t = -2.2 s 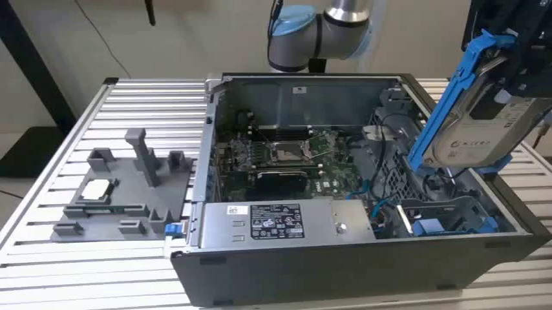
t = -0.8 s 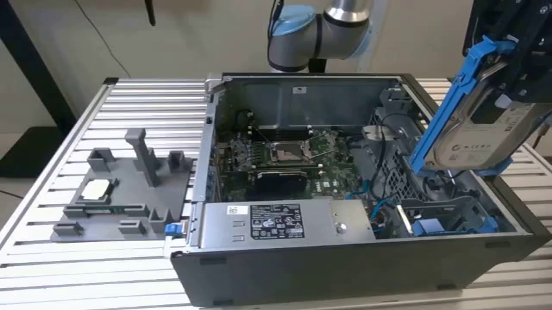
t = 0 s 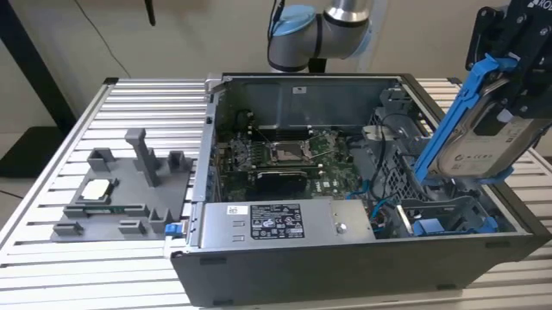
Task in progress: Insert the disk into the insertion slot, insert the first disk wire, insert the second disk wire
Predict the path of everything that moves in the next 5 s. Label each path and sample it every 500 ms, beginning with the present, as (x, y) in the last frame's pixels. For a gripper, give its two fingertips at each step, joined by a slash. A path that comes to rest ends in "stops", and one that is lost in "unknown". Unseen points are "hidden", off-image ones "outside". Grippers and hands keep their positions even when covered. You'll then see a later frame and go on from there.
hard disk in blue caddy: (493, 127) (489, 134) (485, 142) (480, 149) (476, 156) (472, 164) (468, 170) (464, 177) (462, 183) (454, 197) (454, 196)
gripper: (469, 120)/(482, 133) (466, 127)/(478, 140) (461, 135)/(473, 148) (459, 142)/(471, 155) (456, 148)/(468, 163) (454, 155)/(465, 170) (451, 161)/(462, 176) (449, 166)/(460, 181) (448, 171)/(458, 185) (445, 171)/(457, 188) (447, 164)/(461, 183)

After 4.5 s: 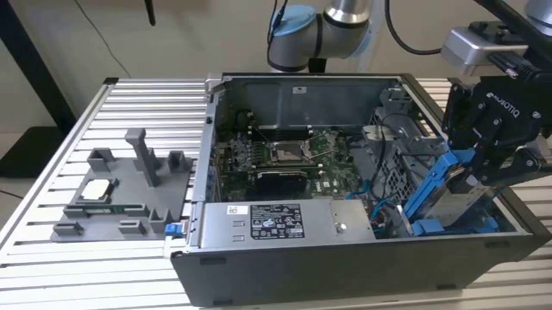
hard disk in blue caddy: (454, 197) (454, 196) (455, 195) (455, 195) (446, 208) (438, 220) (430, 232) stops
gripper: (445, 171)/(457, 188) (447, 164)/(461, 183) (445, 163)/(458, 183) (442, 158)/(460, 188) (442, 164)/(454, 184) (443, 166)/(451, 181) (443, 160)/(454, 180) (439, 151)/(448, 171) (440, 145)/(449, 165) (443, 145)/(453, 165) (438, 149)/(447, 168)

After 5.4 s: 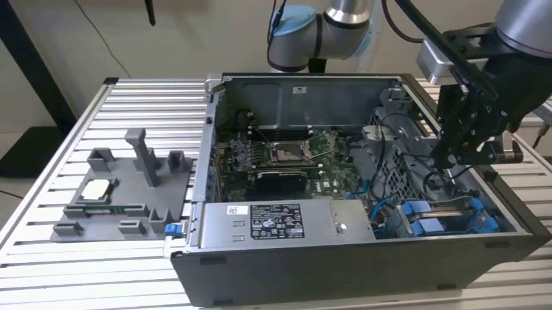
gripper: (438, 157)/(443, 167) (441, 162)/(444, 168) (444, 167)/(447, 173) (448, 173)/(452, 179) (451, 175)/(454, 181) (450, 174)/(456, 185) (454, 180)/(457, 186) (461, 183)/(464, 189) (464, 191)/(467, 197) (459, 193)/(462, 199) (464, 194)/(467, 200)

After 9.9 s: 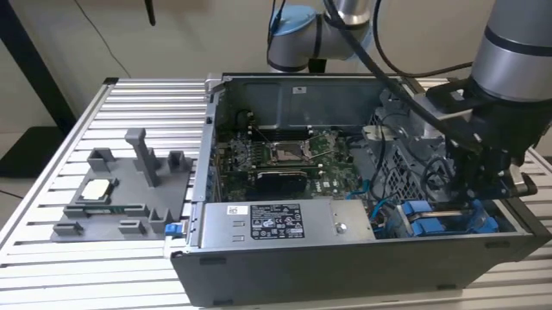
gripper: (459, 189)/(466, 199) (465, 179)/(473, 189) (466, 173)/(473, 183) (468, 168)/(475, 177) (474, 165)/(481, 174) (477, 164)/(484, 173) (477, 165)/(485, 175) (483, 164)/(491, 173) (488, 165)/(496, 174) (491, 168)/(499, 177) (487, 170)/(495, 179)

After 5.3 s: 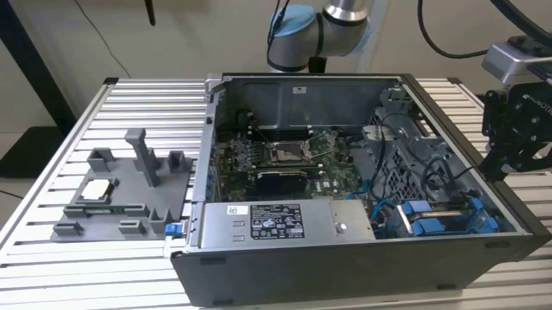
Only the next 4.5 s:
black disk cable: (452, 178) (450, 176) (448, 173) (445, 169) (439, 166) (432, 164) (424, 163) (416, 161) (412, 162) (411, 164)
gripper: (485, 172)/(492, 180) (485, 175)/(488, 179) (487, 170)/(490, 174) (483, 165)/(486, 168) (474, 163)/(476, 166) (462, 162)/(464, 166) (448, 162)/(450, 166) (433, 163)/(435, 167) (430, 167)/(432, 170) (433, 169)/(435, 173)

